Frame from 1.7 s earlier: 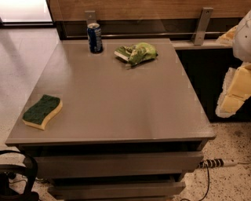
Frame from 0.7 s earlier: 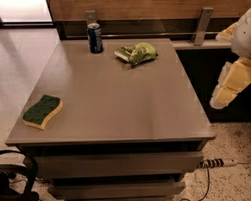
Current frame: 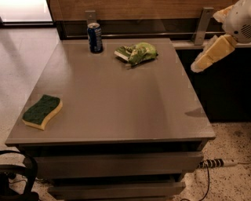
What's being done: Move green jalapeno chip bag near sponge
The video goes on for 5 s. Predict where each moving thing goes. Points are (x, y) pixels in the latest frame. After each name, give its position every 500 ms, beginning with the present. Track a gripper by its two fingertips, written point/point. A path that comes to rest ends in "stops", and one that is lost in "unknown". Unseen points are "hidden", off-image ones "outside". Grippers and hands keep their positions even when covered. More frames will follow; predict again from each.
robot gripper with yellow fingers: (194, 69)/(214, 16) (174, 55)/(199, 6) (162, 52)/(188, 7) (155, 54)/(179, 14) (146, 57)/(170, 20) (138, 57)/(161, 24) (132, 61)/(155, 31) (128, 65)/(149, 38) (126, 65)/(144, 42) (127, 61)/(138, 46) (129, 57)/(134, 48)

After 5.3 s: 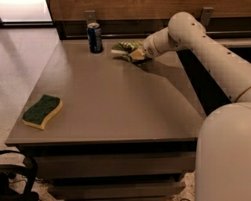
green jalapeno chip bag: (132, 51) (132, 50) (135, 45) (135, 43) (127, 49) (119, 56) (110, 65) (104, 68) (93, 75) (85, 84) (84, 98)
robot gripper with yellow fingers: (129, 55)/(133, 47) (131, 54)/(134, 46) (135, 49)/(138, 40) (137, 48)/(139, 36) (131, 55)/(132, 39) (124, 63)/(124, 44) (116, 71)/(113, 50) (109, 75)/(107, 53) (99, 82)/(97, 60) (92, 89)/(90, 63) (92, 97)/(91, 61)

